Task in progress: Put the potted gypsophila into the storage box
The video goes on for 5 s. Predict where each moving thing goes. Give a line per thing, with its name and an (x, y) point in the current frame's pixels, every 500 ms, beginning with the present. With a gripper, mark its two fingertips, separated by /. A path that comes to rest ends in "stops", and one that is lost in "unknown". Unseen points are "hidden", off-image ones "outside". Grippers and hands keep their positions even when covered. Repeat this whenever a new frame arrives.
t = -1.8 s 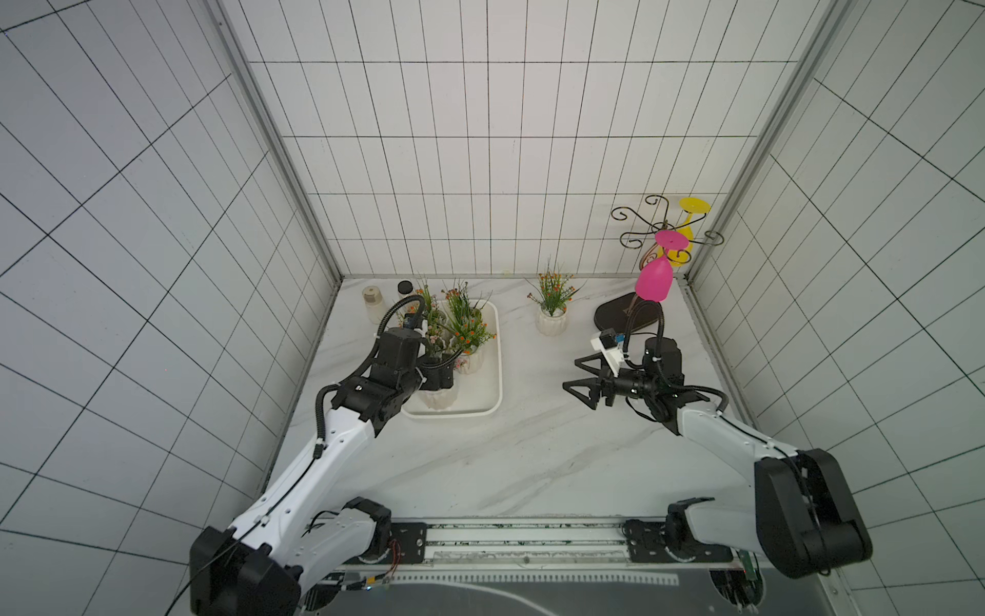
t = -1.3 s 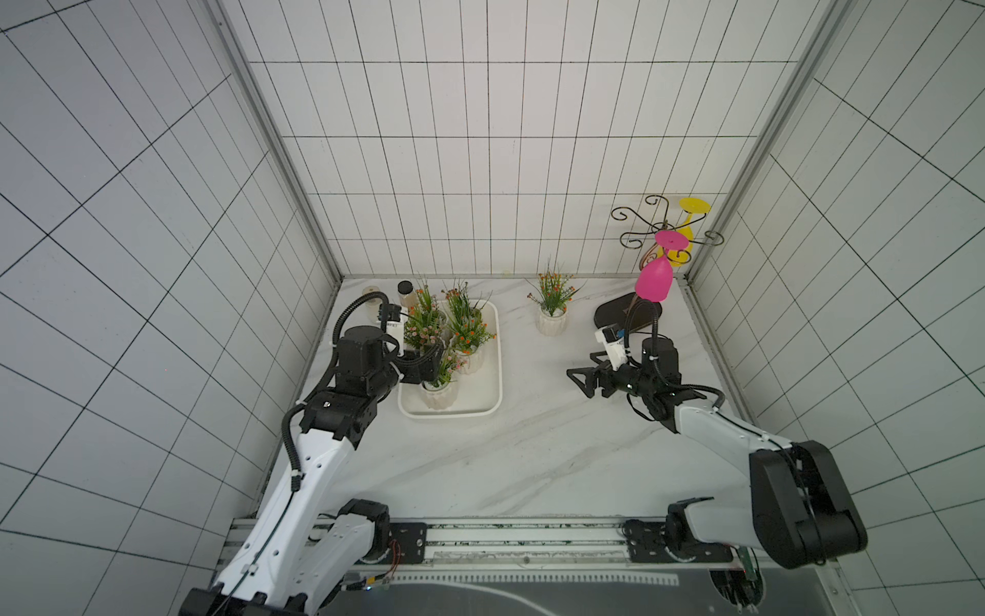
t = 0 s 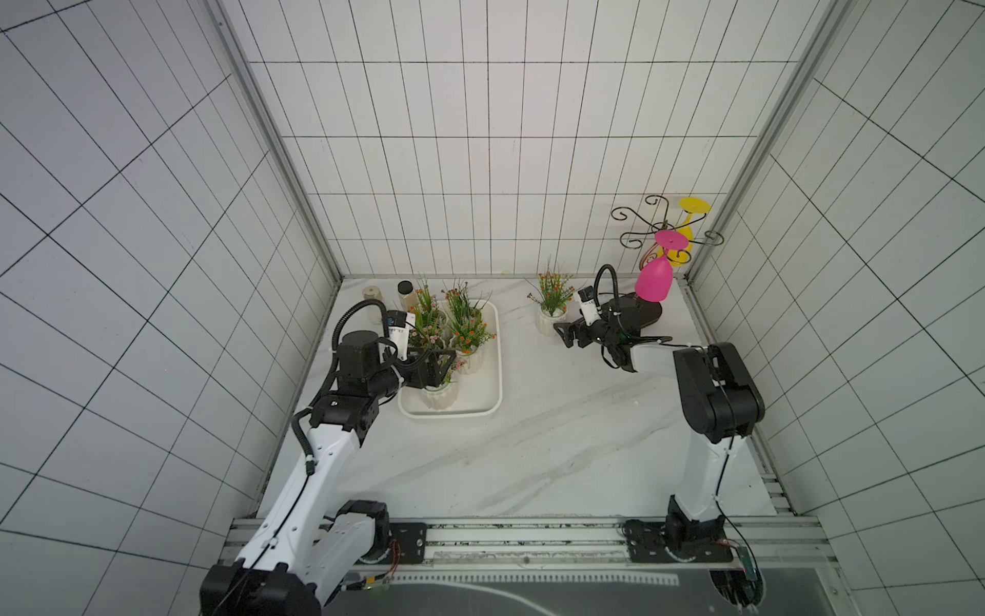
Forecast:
potted gypsophila with orange-red flowers: (552, 305) (552, 305) (551, 305) (549, 305) (549, 305) (549, 306) (555, 298) (557, 295) (546, 304) (528, 317) (514, 329)
robot's left gripper: (424, 351)/(454, 353) (422, 350)/(452, 352) (422, 350)/(451, 352) (423, 350)/(452, 352) (422, 350)/(451, 352) (420, 349)/(449, 351) (419, 351)/(446, 350) (420, 351)/(447, 350) (418, 352)/(445, 351) (411, 351)/(438, 348) (408, 353)/(435, 349)
robot's right gripper: (554, 325)/(580, 312) (544, 320)/(568, 304) (538, 310)/(562, 294) (538, 311)/(559, 296) (538, 310)/(558, 297) (538, 310)/(558, 296) (542, 298)/(563, 283) (544, 303)/(565, 286) (534, 312)/(554, 292) (512, 330)/(530, 306) (502, 349)/(518, 322)

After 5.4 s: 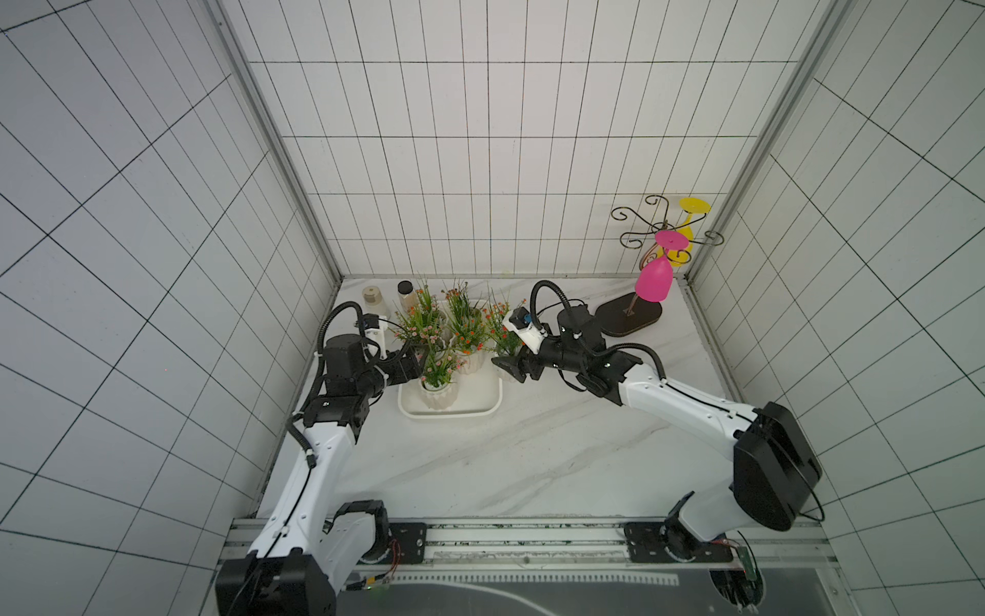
potted gypsophila with orange-red flowers: (505, 339) (491, 356) (481, 369) (476, 374) stops
robot's left gripper: (402, 354)/(427, 348) (396, 355)/(422, 347) (393, 356)/(420, 347) (392, 356)/(419, 347) (392, 356)/(419, 347) (392, 356)/(419, 347) (392, 356)/(419, 347) (392, 356)/(419, 347) (392, 356)/(419, 347) (388, 355)/(418, 345) (375, 351)/(408, 340)
robot's right gripper: (493, 360)/(509, 331) (478, 376)/(493, 347) (468, 390)/(482, 361) (459, 389)/(473, 360) (458, 393)/(472, 365) (455, 391)/(469, 364) (454, 392)/(468, 366) (448, 389)/(466, 357) (468, 384)/(488, 349) (515, 367)/(540, 339) (578, 342)/(608, 332)

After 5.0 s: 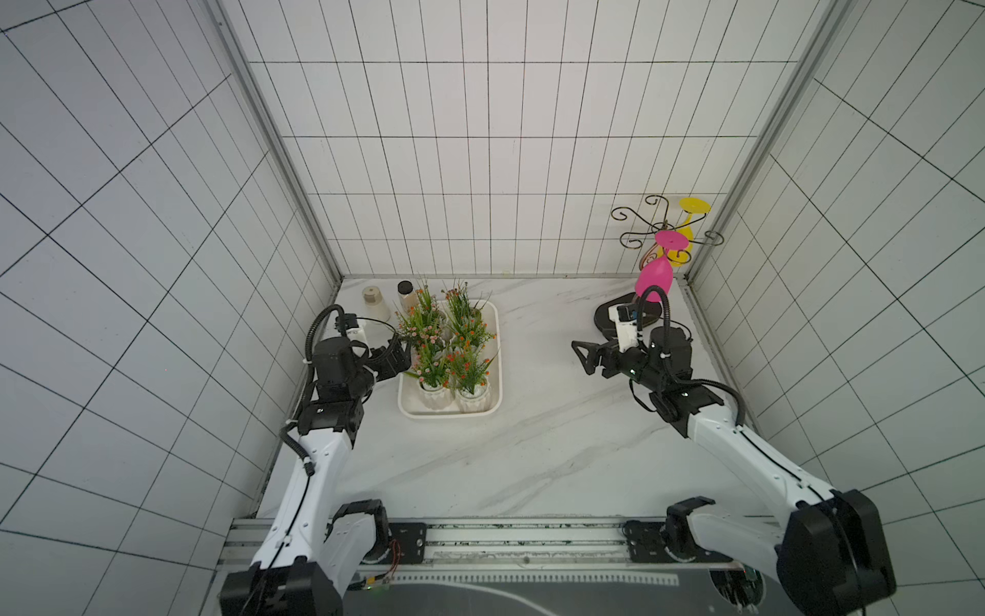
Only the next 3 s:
robot's left gripper: (376, 350)/(409, 339) (343, 379)/(377, 360) (341, 375)/(374, 356) (353, 365)/(388, 351) (369, 360)/(405, 353) (376, 350)/(413, 344) (377, 351)/(413, 346)
robot's right gripper: (573, 343)/(602, 333) (634, 331)/(666, 335) (649, 343)/(683, 351) (629, 346)/(665, 348) stops

